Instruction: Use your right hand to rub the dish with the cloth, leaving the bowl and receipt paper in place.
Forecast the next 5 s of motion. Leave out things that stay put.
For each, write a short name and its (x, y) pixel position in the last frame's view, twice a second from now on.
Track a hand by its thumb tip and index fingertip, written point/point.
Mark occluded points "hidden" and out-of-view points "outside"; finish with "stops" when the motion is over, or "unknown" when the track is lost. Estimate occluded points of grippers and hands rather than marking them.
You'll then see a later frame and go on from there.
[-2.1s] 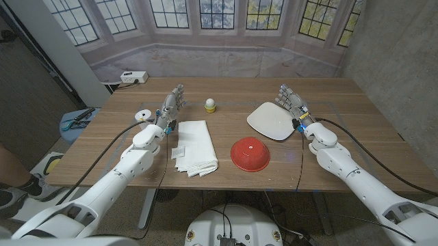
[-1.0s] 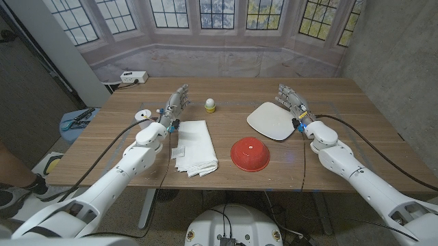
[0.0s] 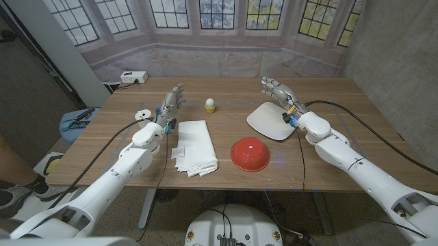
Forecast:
left robot hand: (176, 90)/(181, 83) (174, 89)/(180, 83) (171, 87)/(178, 80) (169, 85)/(176, 79) (168, 85)/(174, 79) (166, 86)/(172, 80) (166, 87)/(173, 81) (168, 88)/(174, 82) (169, 88)/(176, 82) stops
right robot hand: (264, 83)/(263, 78) (252, 84)/(253, 77) (241, 90)/(243, 80) (233, 96)/(233, 85) (226, 104)/(225, 91) (220, 111)/(218, 98) (215, 120)/(213, 105) (211, 128)/(208, 112) (208, 134)/(203, 119) (207, 139)/(200, 124) (206, 144)/(198, 128)

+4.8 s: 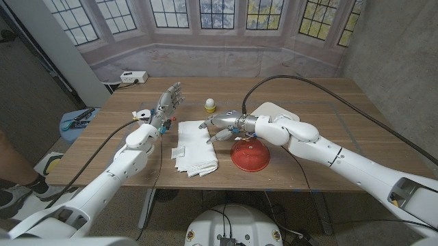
right robot hand: (207, 142)/(199, 127) (205, 146)/(197, 130) (203, 148)/(195, 132) (201, 150)/(192, 134) (199, 151)/(191, 135) (198, 152)/(190, 136) (197, 152)/(189, 136) (197, 151)/(189, 137) (198, 150)/(190, 138) (198, 149)/(190, 140) (200, 148)/(194, 140)

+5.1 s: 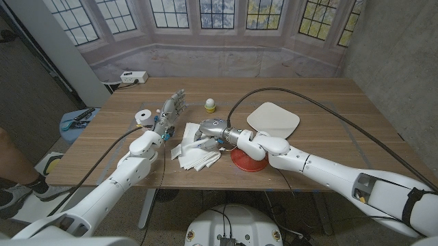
white folded cloth: (197, 147) (200, 146) (200, 145) (200, 144) (200, 143) (201, 142) (201, 140) (203, 136) (207, 130) (210, 125) (216, 120)
right robot hand: (201, 148)/(194, 140) (201, 146)/(198, 139) (200, 141)/(196, 135) (200, 140)/(197, 134) (201, 137)/(198, 131) (202, 134)/(200, 128) (203, 130)/(201, 125) (205, 125)/(204, 121) (210, 121)/(208, 115) (214, 117)/(213, 111) (219, 112)/(219, 106)

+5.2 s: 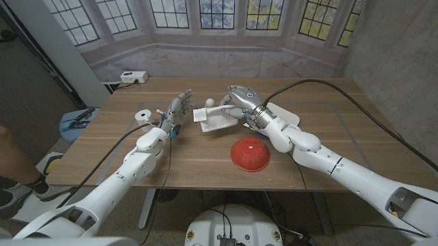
white folded cloth: (218, 118) (224, 114) (232, 113) (239, 111) (246, 111) (253, 112) (259, 115) (264, 118) (267, 120) stops
right robot hand: (221, 110)/(221, 105) (228, 107)/(228, 101) (236, 105)/(235, 100) (243, 104)/(243, 98) (250, 104)/(249, 99) (256, 105)/(255, 100) (261, 107)/(261, 102) (265, 110)/(266, 104) (268, 112)/(268, 106) stops

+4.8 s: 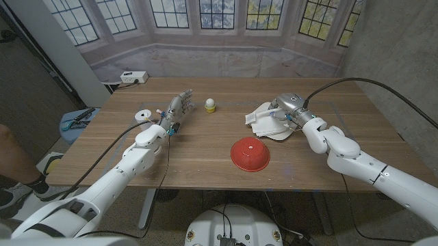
right robot hand: (270, 114)/(269, 108) (269, 115)/(268, 109) (270, 116)/(267, 110) (272, 117)/(268, 111) (274, 118)/(269, 112) (274, 119)/(268, 111) (273, 119)/(266, 108) (270, 118)/(265, 105) (265, 113)/(263, 102) (260, 107)/(262, 100) (259, 104)/(261, 98)

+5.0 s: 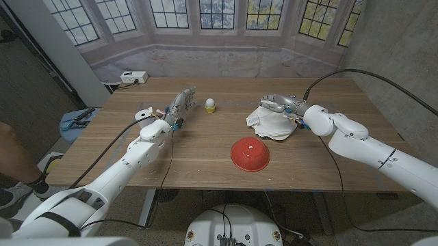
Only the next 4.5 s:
white folded cloth: (272, 120) (272, 120) (272, 120) (272, 120) (271, 120) (271, 120) (271, 120) (269, 120) (264, 121) (259, 122)
right robot hand: (259, 104)/(261, 98) (257, 102)/(260, 99) (257, 104)/(262, 102) (257, 110)/(264, 107) (260, 116)/(266, 112) (260, 118)/(267, 115) (260, 120)/(266, 116) (259, 120)/(264, 116) (254, 121)/(259, 118) (248, 122)/(253, 118)

